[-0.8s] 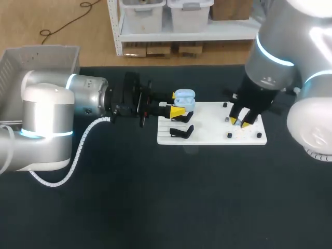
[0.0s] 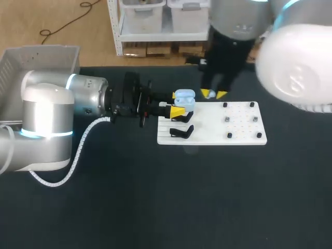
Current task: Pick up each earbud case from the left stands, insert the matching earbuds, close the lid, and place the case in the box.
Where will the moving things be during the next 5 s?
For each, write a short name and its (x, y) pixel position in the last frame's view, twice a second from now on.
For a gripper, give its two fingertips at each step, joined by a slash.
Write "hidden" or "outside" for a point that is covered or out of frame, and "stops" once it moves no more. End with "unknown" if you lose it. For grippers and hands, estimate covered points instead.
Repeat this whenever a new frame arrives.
light blue earbud: (212, 94) (204, 94) (196, 94) (189, 94) (186, 94) (184, 94) (183, 95) (183, 95) (182, 96) (181, 100) (181, 100)
robot's right gripper: (210, 96)/(217, 97) (192, 94)/(199, 94) (191, 96)/(197, 95) (185, 97)/(191, 95) (182, 96)/(188, 95) (181, 96)/(187, 95) (179, 97)/(185, 96) (180, 97)/(186, 96) (179, 99)/(185, 97) (171, 97)/(190, 91) (183, 73)/(218, 73)

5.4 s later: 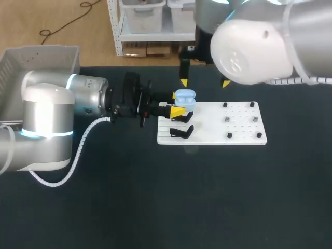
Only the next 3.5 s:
light blue earbud case: (185, 101) (185, 102) (183, 101) (170, 88) (130, 78) (78, 71) (25, 69) (7, 67)
robot's left gripper: (185, 102)/(185, 109) (185, 102)/(185, 109) (185, 102)/(184, 108) (175, 87)/(175, 93) (145, 72)/(147, 78) (69, 74)/(74, 79) (14, 69)/(20, 74) outside/(5, 69)
robot's right gripper: (188, 85)/(222, 86) (188, 94)/(222, 94) (193, 75)/(228, 77) (218, 85)/(252, 87) (223, 87)/(256, 90) stops

